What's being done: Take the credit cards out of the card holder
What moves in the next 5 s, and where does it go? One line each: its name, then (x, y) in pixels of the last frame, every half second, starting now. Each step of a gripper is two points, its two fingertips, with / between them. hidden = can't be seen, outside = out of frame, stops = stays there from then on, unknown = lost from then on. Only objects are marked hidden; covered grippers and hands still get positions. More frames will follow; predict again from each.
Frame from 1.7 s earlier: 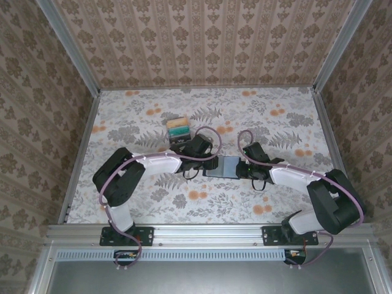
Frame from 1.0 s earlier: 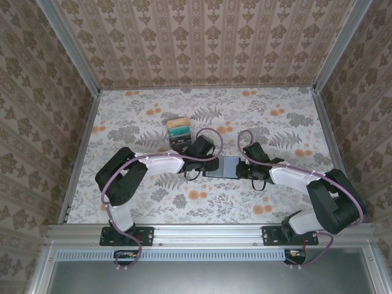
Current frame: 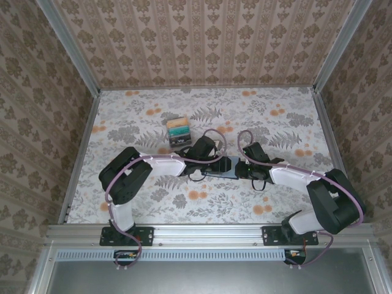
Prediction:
black credit card: (215, 165) (215, 165) (216, 165) (217, 165) (217, 165) (218, 165) (221, 165) (225, 165) (224, 165) (227, 163) (231, 161)
robot's left gripper: (221, 166)/(230, 166) (227, 164)/(235, 165) (207, 161)/(207, 161) (208, 166)/(208, 166) (209, 166)/(209, 166) (209, 166)/(209, 166) (208, 166)/(208, 166) (204, 167)/(207, 167) (214, 167)/(216, 167) stops
robot's right gripper: (238, 171)/(243, 172) (244, 162)/(252, 163) (230, 164)/(234, 165) (223, 165)/(225, 166) (223, 166)/(226, 167) (224, 166)/(224, 166) (227, 165)/(227, 165) (232, 167)/(232, 167) (229, 165)/(230, 166) (227, 165)/(228, 166) (234, 162)/(234, 162)

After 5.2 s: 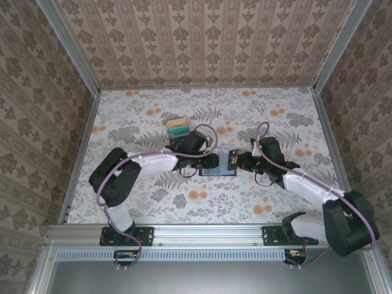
black credit card: (233, 160) (228, 151) (226, 148) (225, 148) (224, 149) (223, 149) (222, 150) hidden hidden hidden hidden
robot's left gripper: (212, 163)/(217, 163) (213, 151)/(219, 150) (216, 149)/(219, 148) (214, 149)/(218, 148) (215, 149)/(219, 148) (218, 148)/(219, 148) (214, 152)/(214, 152) (185, 148)/(185, 148) (177, 141)/(178, 141) stops
robot's right gripper: (236, 160)/(236, 160) (232, 152)/(232, 152) (229, 149)/(229, 149) (230, 149)/(230, 149) (229, 149)/(229, 149) (227, 149)/(227, 150) (225, 152)/(234, 154) (230, 155)/(243, 156) stops

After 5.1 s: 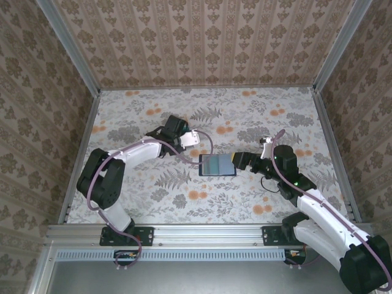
robot's left gripper: (179, 140)/(180, 142) (175, 130)/(177, 135) (166, 120)/(181, 128) (181, 159)/(191, 158) (198, 165)/(205, 164) (202, 164)/(209, 162) (204, 164)/(210, 162) (205, 162)/(211, 160) (203, 162)/(211, 161) (204, 164)/(211, 163) (208, 162)/(217, 161)
robot's right gripper: (232, 155)/(246, 156) (232, 155)/(246, 156) (233, 162)/(244, 163) (234, 167)/(241, 168) (233, 168)/(237, 169) stops

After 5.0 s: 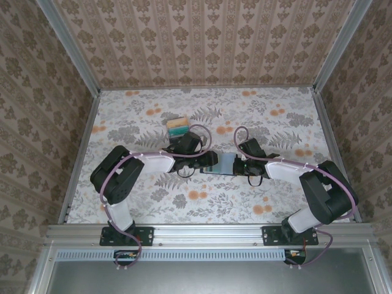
robot's left gripper: (208, 162)/(217, 161) (211, 163)/(223, 160) (223, 160)/(234, 158) (220, 163)/(228, 161) (202, 160)/(202, 160) stops
robot's right gripper: (235, 169)/(235, 169) (234, 169)/(235, 169) (234, 169)/(235, 169) (239, 163)/(241, 164) (229, 162)/(231, 162) (221, 164)/(223, 164) (219, 164)/(222, 164) (219, 163)/(221, 164) (218, 164)/(221, 164) (219, 163)/(219, 163) (226, 164)/(226, 164)

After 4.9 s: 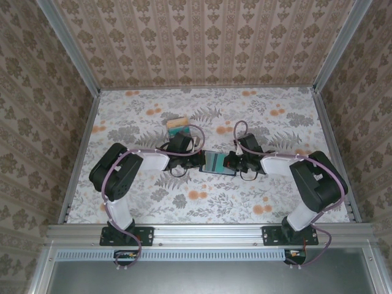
teal credit card with black stripe: (219, 163) (220, 157) (222, 151) (223, 146) (221, 146) (219, 148) (217, 150) hidden hidden hidden hidden
robot's left gripper: (204, 162)/(205, 162) (204, 162)/(204, 162) (198, 154)/(207, 152) (203, 145)/(208, 144) (212, 147)/(215, 146) (214, 146)/(214, 146) (209, 147)/(209, 147) (182, 137)/(182, 137) (177, 136)/(177, 136) (176, 135)/(176, 135) (177, 130)/(177, 131)
robot's right gripper: (224, 164)/(224, 164) (232, 162)/(232, 162) (236, 156)/(236, 156) (229, 148)/(230, 148) (227, 147)/(227, 147) (226, 149)/(226, 149) (222, 149)/(233, 151) (221, 153)/(235, 152) (223, 153)/(237, 152) stops

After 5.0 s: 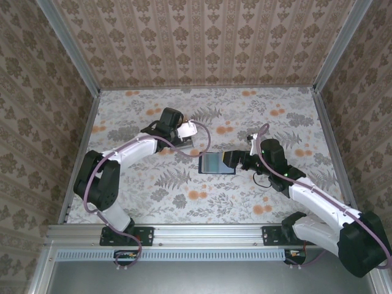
robot's left gripper: (177, 130)/(177, 130) (180, 133)/(180, 133) (176, 124)/(178, 128) (173, 123)/(175, 128) (160, 108)/(175, 113) (185, 154)/(195, 154) (200, 162)/(208, 161) (202, 163)/(210, 162) (209, 161)/(217, 159) (217, 161)/(227, 159) (218, 160)/(225, 159)
robot's right gripper: (223, 155)/(238, 155) (223, 156)/(238, 156) (223, 156)/(238, 156) (223, 156)/(238, 156) (229, 159)/(237, 159) (232, 165)/(237, 166) (233, 165)/(236, 166) (232, 166)/(235, 166) (232, 166)/(235, 166) (232, 166)/(235, 166) (238, 160)/(241, 160)

